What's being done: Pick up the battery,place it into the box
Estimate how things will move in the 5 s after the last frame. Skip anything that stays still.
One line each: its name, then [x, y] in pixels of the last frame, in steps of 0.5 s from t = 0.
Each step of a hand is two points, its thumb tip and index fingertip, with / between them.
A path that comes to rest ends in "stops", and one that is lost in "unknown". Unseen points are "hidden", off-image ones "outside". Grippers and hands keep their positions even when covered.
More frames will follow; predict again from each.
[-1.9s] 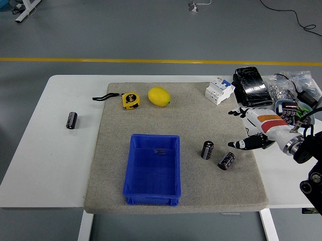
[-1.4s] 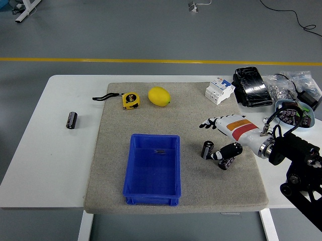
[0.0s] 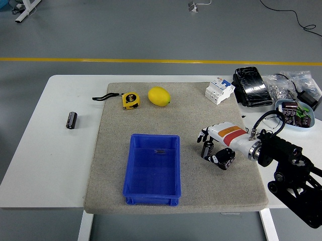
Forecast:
black cylindrical battery: [207, 150] [207, 150] [208, 149] [207, 146] [187, 137] [157, 144] [148, 160] [148, 174] [149, 184] [151, 185] [148, 184]
five-fingered robot hand: [205, 158]/[198, 142] [210, 155]/[200, 142] [211, 154]/[203, 143] [209, 148]/[203, 141] [191, 140]/[183, 134] [162, 147]/[152, 142] [153, 162]/[142, 157] [166, 156]/[148, 139] [186, 154]/[168, 126] [208, 160]/[201, 130] [219, 162]/[220, 135]

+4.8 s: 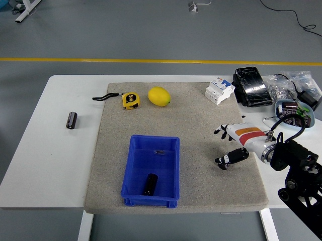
black cylindrical battery: [226, 161] [227, 161] [227, 161] [227, 161] [227, 161] [227, 161] [228, 160] [228, 160] [228, 158] [222, 154] [208, 144]
five-fingered robot hand: [215, 161]/[214, 133] [221, 163]/[224, 138] [221, 164]/[226, 140] [221, 167]/[228, 145] [218, 170]/[225, 149] [220, 169]/[227, 148] [222, 169]/[229, 150] [223, 169]/[230, 150] [223, 167]/[231, 149] [217, 163]/[226, 145] [203, 154]/[211, 133]

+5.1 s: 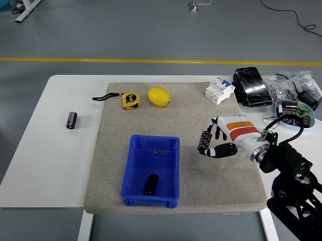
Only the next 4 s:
black cylindrical battery: [205, 142] [166, 165] [163, 172] [166, 173] stops
five-fingered robot hand: [200, 152]/[208, 131] [164, 178]/[168, 154] [159, 179]/[157, 140] [181, 164]/[184, 129] [212, 151]/[220, 119] [240, 138]/[257, 116] [257, 126]/[259, 106] [280, 107]/[266, 105] [284, 103]/[268, 105]

